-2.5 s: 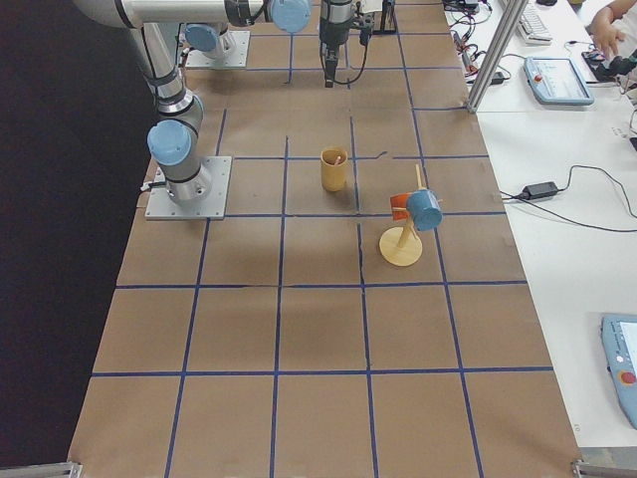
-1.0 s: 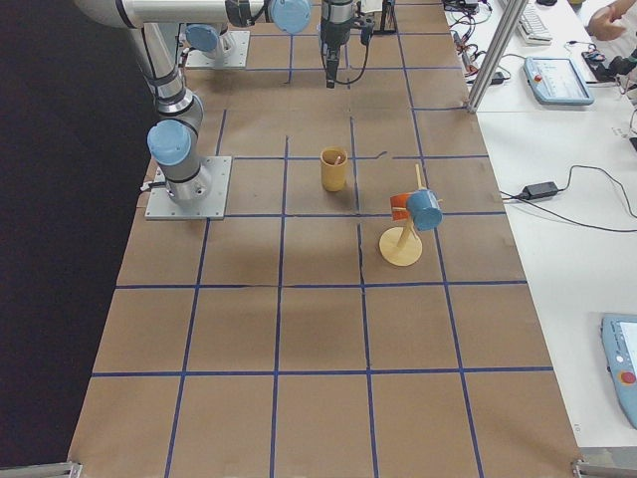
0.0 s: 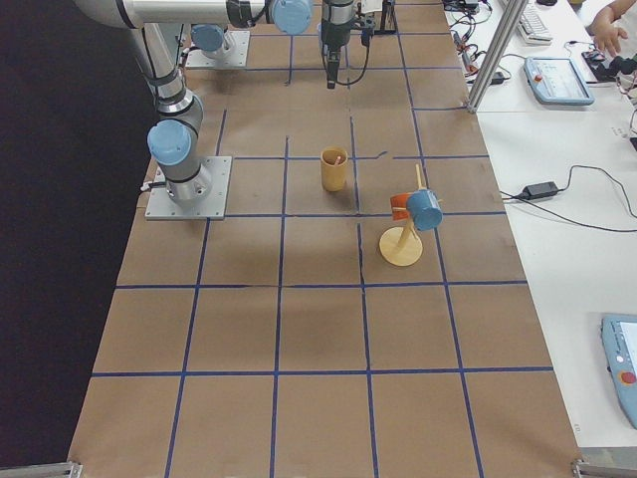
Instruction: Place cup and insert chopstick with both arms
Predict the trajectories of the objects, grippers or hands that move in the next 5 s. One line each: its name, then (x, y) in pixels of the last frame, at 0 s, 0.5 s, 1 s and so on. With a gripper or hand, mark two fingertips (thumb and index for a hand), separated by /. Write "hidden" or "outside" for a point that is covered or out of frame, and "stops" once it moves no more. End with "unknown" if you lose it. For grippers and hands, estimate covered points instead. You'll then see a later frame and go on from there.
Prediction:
light blue cup: (327, 36) (327, 37) (328, 38) (328, 39) (333, 41) (341, 46) (349, 50) hidden hidden hidden hidden
left gripper: (331, 89)/(331, 81) (331, 89)/(331, 81) (332, 90)/(332, 82) (332, 90)/(332, 82) (333, 90)/(333, 82) (334, 91)/(334, 83) (335, 91)/(334, 83) (345, 108)/(337, 96) (360, 133)/(340, 116) (358, 147)/(333, 131) (355, 158)/(327, 143)

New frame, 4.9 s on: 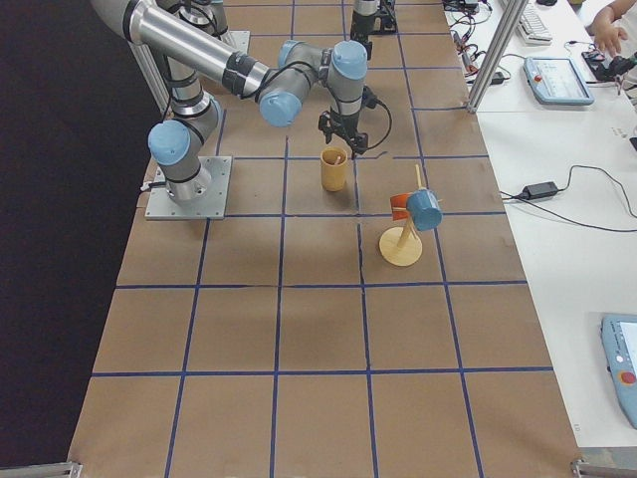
pink chopstick: (334, 169) (334, 169) (334, 169) (334, 169) (334, 169) (334, 169) (335, 165) (339, 149) (342, 133) (342, 101) (343, 73)
left gripper: (355, 157)/(327, 142) (353, 160)/(326, 148) (350, 163)/(325, 152) (347, 164)/(325, 155) (343, 165)/(325, 158) (339, 165)/(326, 160) (337, 160)/(330, 157) (337, 143)/(332, 141) (338, 126)/(333, 124) (337, 92)/(332, 90) (336, 62)/(331, 60)
human hand: (626, 38)/(619, 53) (626, 37)/(619, 52) (626, 37)/(619, 52) (626, 37)/(619, 52) (627, 37)/(618, 53) (630, 38)/(621, 54) (634, 40)/(627, 55) (632, 37)/(625, 52) (629, 33)/(623, 48) (632, 41)/(625, 53) (635, 48)/(627, 56)

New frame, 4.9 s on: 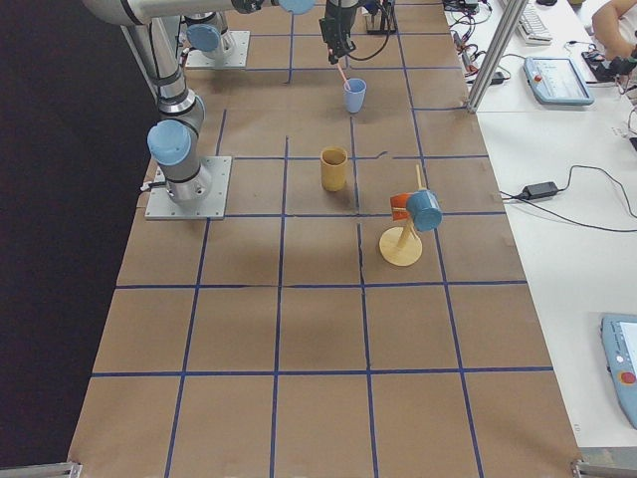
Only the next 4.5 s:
pink chopstick: (342, 75) (343, 67) (344, 60) (348, 65) (354, 76) (359, 84) (363, 87) stops
left gripper: (336, 64)/(331, 62) (336, 56)/(331, 54) (336, 48)/(331, 46) (337, 50)/(332, 48) (338, 55)/(334, 53) (343, 62)/(335, 56) (353, 69)/(338, 55) (346, 75)/(335, 62) (337, 80)/(332, 70) (329, 85)/(329, 77)

